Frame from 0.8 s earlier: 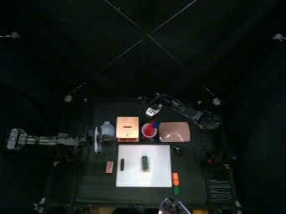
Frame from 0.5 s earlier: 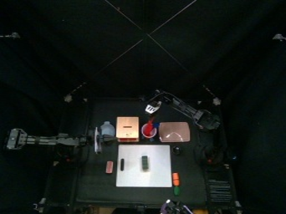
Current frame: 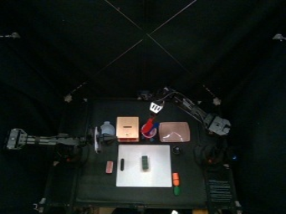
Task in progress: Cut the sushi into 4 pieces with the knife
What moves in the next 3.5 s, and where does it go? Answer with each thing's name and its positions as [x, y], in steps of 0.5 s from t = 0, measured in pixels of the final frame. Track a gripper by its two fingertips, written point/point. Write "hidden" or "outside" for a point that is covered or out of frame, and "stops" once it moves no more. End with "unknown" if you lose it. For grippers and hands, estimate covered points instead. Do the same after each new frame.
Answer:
red knife: [148, 124] [148, 128] [148, 133] [147, 137] [147, 141] [146, 143] stops
left gripper: [117, 137]/[117, 138] [116, 137]/[116, 138] [116, 136]/[116, 138] [118, 137]/[118, 139] [124, 139]/[124, 141] [128, 140]/[129, 145] [132, 140]/[134, 148] [136, 142]/[137, 148]
right gripper: [150, 118]/[152, 119] [152, 123]/[154, 124] [154, 128]/[155, 130] [155, 134]/[156, 135] [156, 140]/[156, 142] [156, 142]/[156, 144] stops

